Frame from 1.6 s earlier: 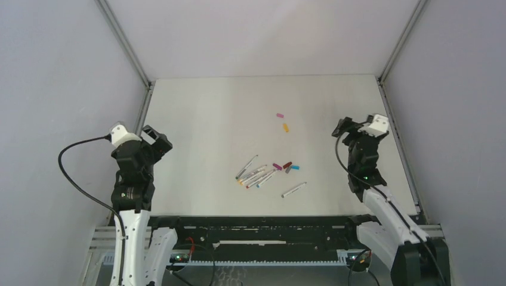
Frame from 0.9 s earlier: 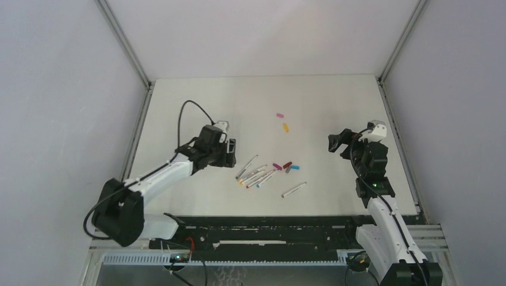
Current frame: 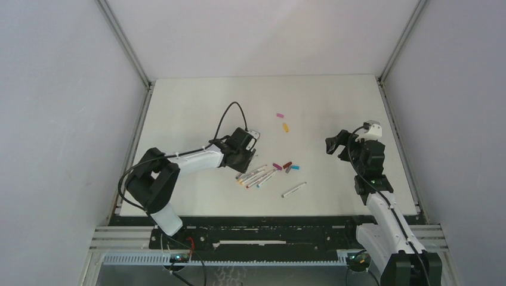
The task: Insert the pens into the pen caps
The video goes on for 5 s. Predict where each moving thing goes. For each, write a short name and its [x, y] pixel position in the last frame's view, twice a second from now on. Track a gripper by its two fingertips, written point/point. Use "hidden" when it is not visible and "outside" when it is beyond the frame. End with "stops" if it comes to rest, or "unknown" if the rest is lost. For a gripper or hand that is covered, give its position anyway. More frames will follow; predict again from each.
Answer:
white pen with dark tip: [247, 167] [252, 165] [258, 164] [262, 163] [262, 164] [253, 155] [207, 131] [202, 134] stops
robot's left gripper: [241, 167]/[246, 170] [243, 164]/[243, 164] [257, 156]/[257, 156] [261, 166]/[261, 166] [260, 164]/[264, 169] [258, 167]/[258, 167] [212, 137]/[212, 137] [206, 139]/[206, 139] stops
robot's right gripper: [327, 139]/[347, 143] [317, 143]/[336, 144] [280, 159]/[286, 155] [268, 144]/[271, 142] [266, 148]/[266, 148] [265, 151]/[271, 147] [280, 161]/[290, 158] [285, 165]/[294, 162] [287, 165]/[297, 163] [285, 168]/[293, 166] [275, 165]/[280, 163]

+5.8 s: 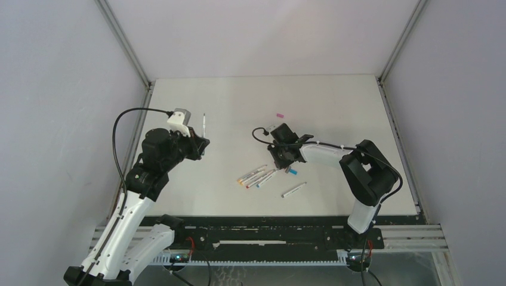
white pen with dark tip: [204, 134] [207, 136] [217, 142] [251, 172] [264, 204] [263, 207] [263, 209] [263, 211] [262, 213] [260, 215] [258, 216]
magenta pen cap: hidden hidden hidden [277, 175] [290, 208] [289, 211] [288, 212] [286, 214] [283, 217] [279, 219] [276, 219]
robot's left gripper: [208, 140]/[208, 140] [209, 141]/[209, 141] [224, 147]/[224, 147] [254, 174]/[254, 174] [266, 203]/[266, 203] [267, 205]/[267, 205] [268, 208]/[268, 208] [268, 209]/[268, 209] [268, 211]/[268, 211] [265, 213]/[265, 213] [264, 214]/[264, 214]
robot's right gripper: [277, 166]/[280, 164] [277, 165]/[280, 164] [278, 163]/[278, 162] [278, 176]/[279, 175] [292, 210]/[292, 210] [291, 212]/[292, 212] [289, 213]/[289, 213] [288, 214]/[289, 213] [284, 217]/[285, 217] [278, 218]/[278, 218] [276, 219]/[276, 218]

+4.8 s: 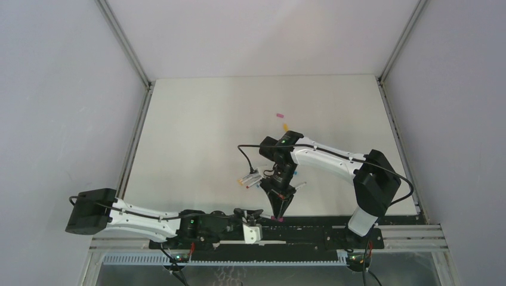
white pen with dark tip: [259, 215] [258, 216] [258, 216] [256, 213] [251, 188] hidden [223, 158] [217, 157] stops
magenta pen cap: [277, 219] [276, 220] [276, 219] [274, 215] [263, 182] hidden hidden hidden [221, 145] stops
robot's left gripper: [264, 213]/[264, 213] [264, 215]/[264, 215] [264, 215]/[264, 215] [263, 213]/[263, 213] [247, 181]/[247, 181] [226, 157]/[226, 157] [224, 162]/[227, 163] [235, 159]/[243, 162] [245, 171]/[249, 174] [247, 172]/[250, 174] [248, 171]/[248, 171]
robot's right gripper: [277, 218]/[277, 218] [275, 219]/[276, 219] [275, 219]/[276, 219] [274, 214]/[275, 213] [276, 166]/[287, 157] [284, 158]/[299, 151] [285, 157]/[300, 150] [285, 157]/[300, 150] [283, 157]/[298, 150] stops

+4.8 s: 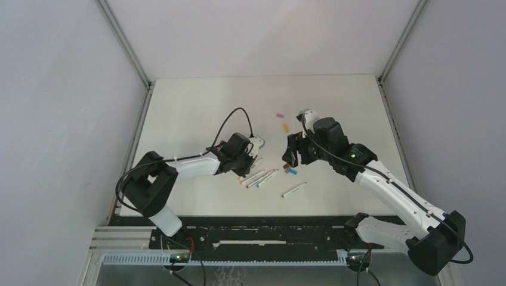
white pen with orange tip: [251, 168] [256, 158] [260, 168] [262, 169] [251, 163] [238, 156] [227, 152] [223, 151] [225, 152] [233, 153] [247, 153]
orange pen cap: [285, 127] [285, 127] [285, 127] [285, 127] hidden hidden hidden [285, 127] [287, 128] [286, 130] [270, 116]
robot's left gripper: [249, 172]/[249, 172] [254, 162]/[254, 162] [263, 169]/[263, 169] [264, 168]/[266, 172] [267, 173]/[267, 173] [249, 158]/[249, 158] [230, 153]/[230, 153] [230, 154]/[230, 154] [231, 154]/[231, 154] [240, 157]/[240, 157] [256, 159]/[256, 159]
robot's right gripper: [283, 157]/[298, 151] [274, 158]/[289, 154] [269, 154]/[277, 151] [269, 156]/[270, 155] [265, 158]/[270, 156] [276, 143]/[287, 140] [280, 128]/[287, 126] [284, 127]/[290, 126] [286, 124]/[288, 124] [288, 130]/[289, 130] [267, 108]/[267, 108]

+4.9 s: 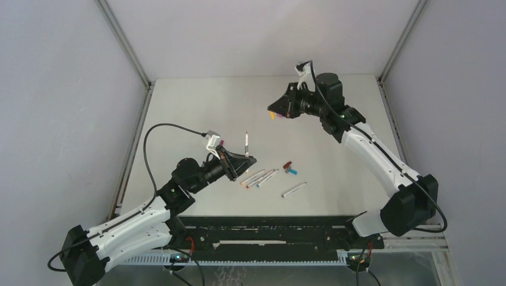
orange pen cap: [272, 115] [252, 124] [253, 127] [253, 128] [254, 128] [253, 131] [253, 136] stops
robot's right gripper: [269, 107]/[270, 107] [250, 115]/[251, 115] [251, 117]/[251, 117] [249, 123]/[250, 123] [251, 119]/[251, 119] [250, 120]/[251, 120] [250, 127]/[251, 127] [250, 134]/[251, 133] [248, 144]/[253, 138] [247, 138]/[247, 138] [247, 142]/[248, 141]

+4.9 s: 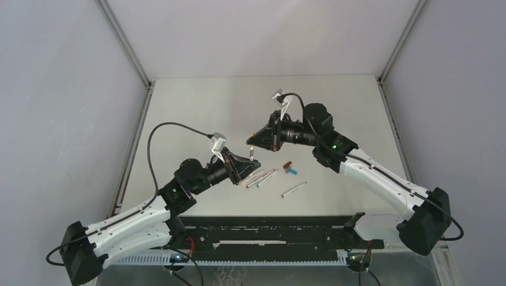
white pen with orange tip: [251, 156] [248, 153] [245, 150] [240, 151] [233, 161] hidden [218, 166] [218, 166] [218, 166] hidden hidden
orange pen cap: [251, 139] [249, 137] [246, 134] [242, 136] [236, 149] hidden hidden hidden [223, 153] hidden hidden
white pen with yellow end: [253, 177] [253, 177] [253, 177] [253, 177] [253, 177] [253, 177] [253, 177] [253, 177] [253, 177] [249, 173] [259, 164]
robot's left gripper: [259, 162]/[259, 162] [258, 165]/[258, 165] [257, 165]/[257, 165] [245, 155]/[245, 155] [225, 172]/[225, 172] [220, 170]/[223, 170] [231, 164]/[240, 167] [250, 173]/[254, 176] [253, 175]/[255, 177] [251, 170]/[251, 170] [262, 164]/[262, 164]
robot's right gripper: [247, 142]/[248, 141] [248, 147]/[248, 146] [247, 147]/[247, 147] [258, 165]/[266, 158] [269, 162]/[280, 154] [272, 162]/[283, 155] [274, 161]/[285, 155] [275, 162]/[286, 155] [275, 161]/[287, 155] [276, 164]/[288, 158] [267, 159]/[278, 155]

